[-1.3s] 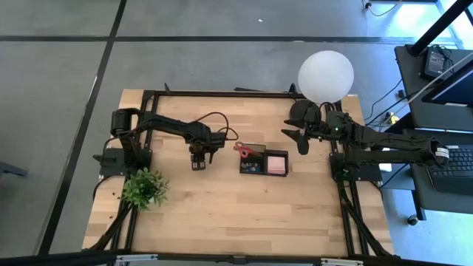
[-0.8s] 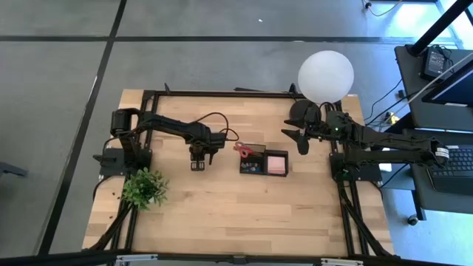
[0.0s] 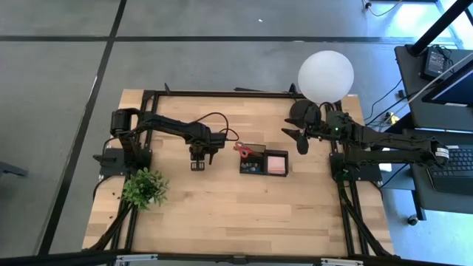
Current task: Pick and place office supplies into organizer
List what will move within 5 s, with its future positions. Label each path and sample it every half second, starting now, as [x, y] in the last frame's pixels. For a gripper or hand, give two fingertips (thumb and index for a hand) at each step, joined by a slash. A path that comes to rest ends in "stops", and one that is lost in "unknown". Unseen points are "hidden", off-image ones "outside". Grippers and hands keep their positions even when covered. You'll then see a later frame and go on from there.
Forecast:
small binder clip: hidden hidden hidden hidden [242, 173] [251, 168] stops
robot's left gripper: [197, 155]/[197, 157] [201, 152]/[201, 155] [202, 157]/[201, 160] [225, 170]/[224, 173] [243, 171]/[243, 174] [246, 168]/[246, 171] [245, 166]/[245, 170] [244, 164]/[245, 168] [246, 167]/[246, 171] [238, 148]/[238, 153] [217, 129]/[218, 133]

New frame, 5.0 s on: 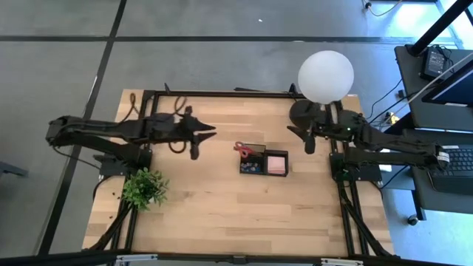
robot's left gripper: [217, 129]/[218, 133] [199, 132]/[200, 136] [189, 129]/[190, 133] stops
robot's right gripper: [286, 127]/[289, 117] [296, 129]/[298, 119] [305, 133]/[306, 122] [305, 134]/[306, 124] [299, 139]/[301, 129] stops

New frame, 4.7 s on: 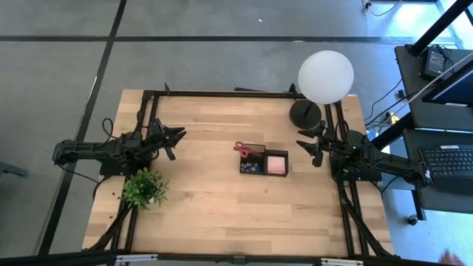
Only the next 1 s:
human hand: [456, 256]/[447, 250] [449, 193]/[441, 183] [447, 191]/[439, 182]

